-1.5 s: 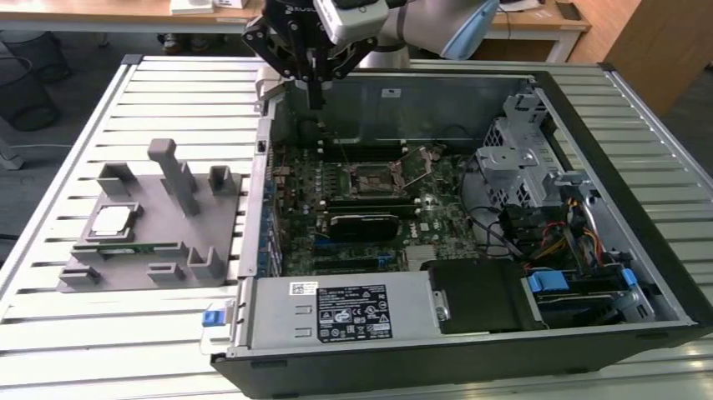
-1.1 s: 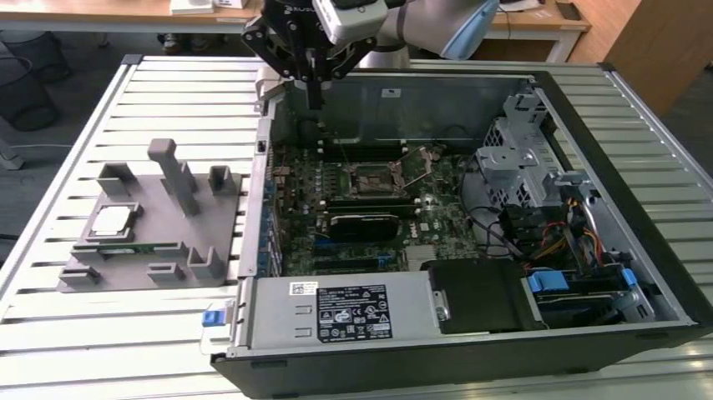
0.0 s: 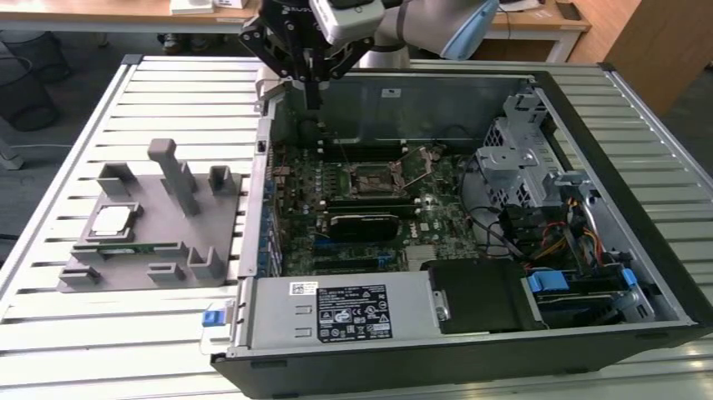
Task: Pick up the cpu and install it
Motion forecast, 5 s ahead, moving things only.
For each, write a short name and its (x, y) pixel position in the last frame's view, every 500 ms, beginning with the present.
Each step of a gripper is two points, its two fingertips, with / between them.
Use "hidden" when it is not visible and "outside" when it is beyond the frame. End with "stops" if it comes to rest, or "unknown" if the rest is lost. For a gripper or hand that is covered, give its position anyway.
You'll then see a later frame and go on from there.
gripper: (316, 112)/(315, 112) (315, 112)/(314, 112) (314, 112)/(313, 112) (312, 112)/(312, 112) (311, 112)/(311, 112) (310, 112)/(310, 112) (309, 112)/(308, 112) (307, 112)/(306, 112) (306, 112)/(305, 112) stops

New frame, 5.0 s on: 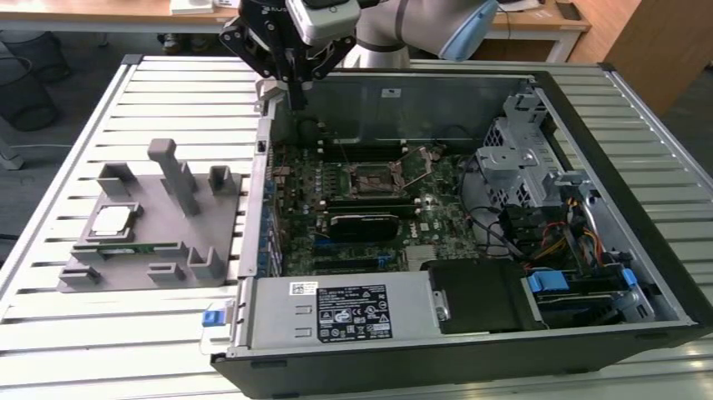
gripper: (301, 112)/(300, 112) (298, 112)/(298, 112) (296, 112)/(295, 112) (294, 112)/(293, 112) (292, 113)/(291, 113) (290, 113)/(289, 113) (288, 113)/(287, 113) (286, 113)/(285, 113) stops

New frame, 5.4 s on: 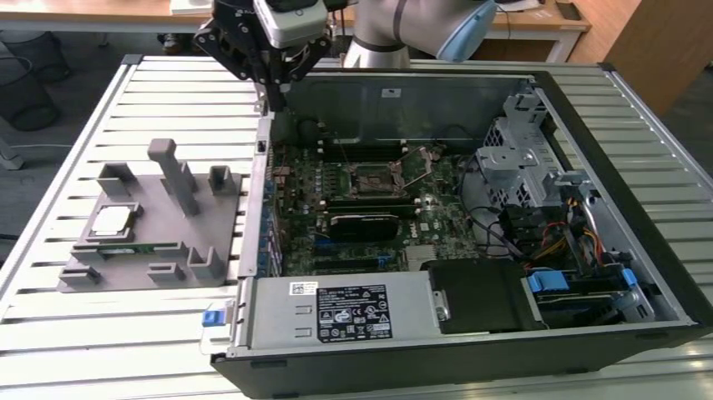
gripper: (281, 114)/(280, 114) (279, 114)/(278, 114) (276, 115)/(275, 115) (269, 115)/(268, 115) (261, 115)/(260, 115) (254, 116)/(254, 116) (249, 116)/(248, 116) (244, 116)/(244, 116) (240, 117)/(239, 117) (235, 117)/(235, 117) (231, 117)/(231, 117)

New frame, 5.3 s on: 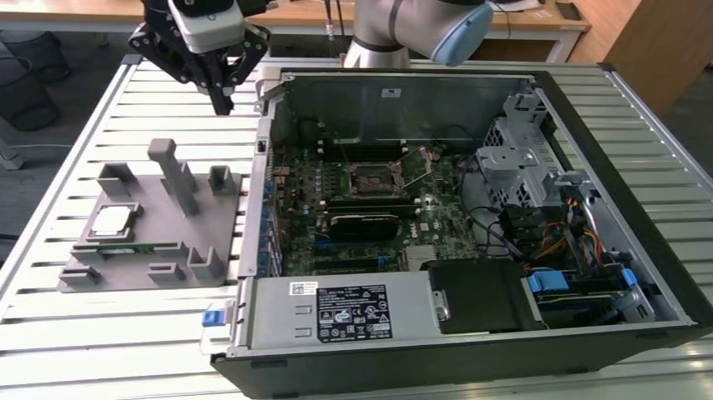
gripper: (229, 117)/(228, 117) (225, 118)/(224, 118) (221, 118)/(221, 118) (217, 118)/(217, 118) (213, 118)/(213, 118) (210, 119)/(209, 119) (206, 119)/(206, 119) (203, 119)/(203, 119) (200, 120)/(200, 120) stops

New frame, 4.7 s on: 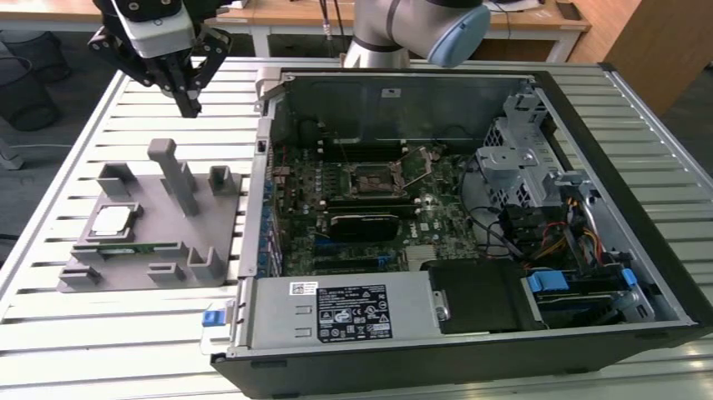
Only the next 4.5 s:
gripper: (197, 120)/(197, 120) (195, 120)/(194, 120) (193, 121)/(192, 121) (191, 121)/(190, 121) (187, 121)/(186, 121) (177, 122)/(176, 122) (169, 122)/(169, 122) (164, 122)/(163, 122) (159, 122)/(159, 122) (155, 123)/(154, 123)

